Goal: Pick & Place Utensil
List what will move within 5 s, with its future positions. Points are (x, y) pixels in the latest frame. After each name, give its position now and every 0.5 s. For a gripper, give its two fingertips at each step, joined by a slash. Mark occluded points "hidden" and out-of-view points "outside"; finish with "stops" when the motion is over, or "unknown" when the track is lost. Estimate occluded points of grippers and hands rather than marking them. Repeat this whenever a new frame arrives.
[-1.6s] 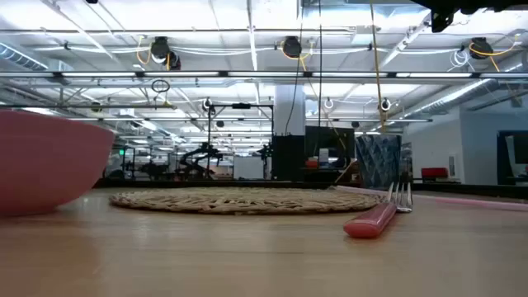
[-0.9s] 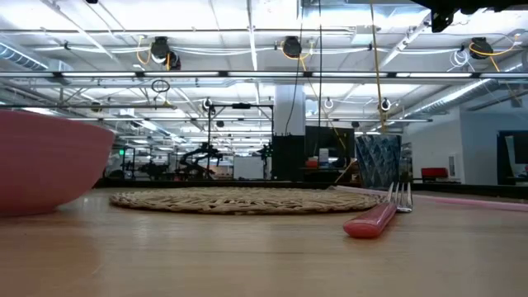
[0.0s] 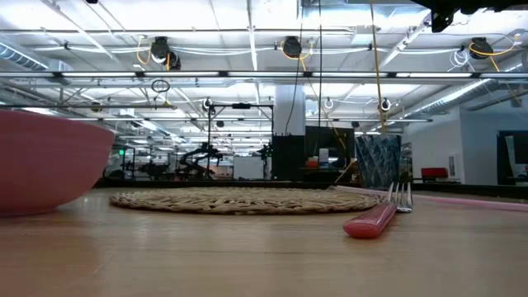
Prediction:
robot's left gripper: outside outside outside outside (151, 25)/(149, 18) (164, 11)/(161, 4) (152, 8)/(148, 4) (148, 31)/(136, 18) (110, 52)/(94, 32) (84, 76)/(69, 58) (63, 106)/(46, 91)
robot's right gripper: outside outside outside (398, 10)/(398, 10) (380, 13)/(380, 13) outside outside outside/(381, 9) stops

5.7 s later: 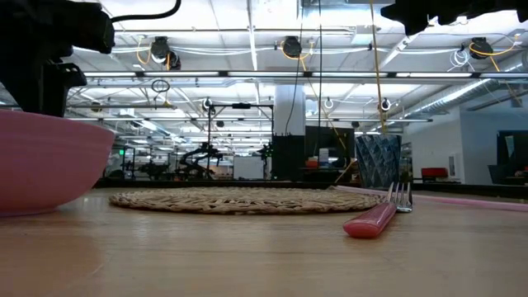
robot's left gripper: (58, 127)/(39, 119) (61, 128)/(43, 121) (50, 149)/(31, 144) (45, 151)/(33, 148) (43, 151)/(36, 149) (40, 149)/(39, 149) (45, 150)/(44, 149) (53, 150)/(52, 150) (59, 148)/(59, 148) (57, 149)/(52, 147) (61, 149)/(57, 147)

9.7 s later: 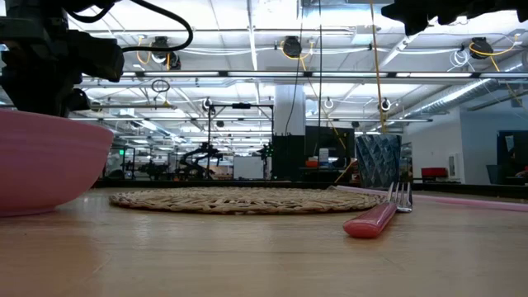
robot's left gripper: (56, 149)/(54, 147) (56, 148)/(54, 148) (56, 149)/(54, 148) (55, 148)/(55, 148) (50, 148)/(49, 147) (61, 133)/(58, 130) (68, 135)/(58, 128) (56, 161)/(36, 148) (50, 164)/(36, 156) (47, 163)/(40, 159) (44, 161)/(41, 160)

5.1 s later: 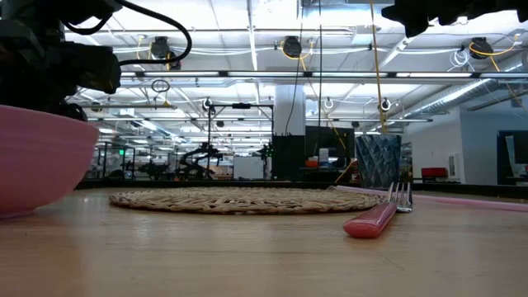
pink bowl: (33, 159) (28, 158) (29, 143) (29, 141) (28, 149) (28, 157) stops
robot's left gripper: (43, 161)/(41, 160) (37, 161)/(34, 159) (33, 159)/(32, 158) (33, 159)/(33, 159) (37, 160)/(30, 156) (35, 159)/(32, 157) (34, 158)/(34, 158) (33, 158)/(32, 158) (53, 160)/(50, 159) (55, 159)/(54, 159) (64, 154)/(60, 153)

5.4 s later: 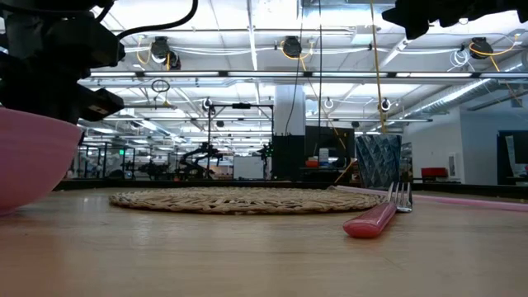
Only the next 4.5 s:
pink bowl: (24, 158) (24, 158) (24, 158) (25, 158) (25, 158) (25, 158) (23, 158) (25, 157) (27, 150) (36, 123)
robot's left gripper: (65, 154)/(60, 153) (63, 153)/(63, 153) (69, 154)/(60, 152) (69, 154)/(60, 152) (65, 154)/(55, 152) (64, 154)/(54, 152) (61, 153)/(57, 152) (60, 153)/(57, 152) (60, 153)/(55, 152) (86, 112)/(84, 111)

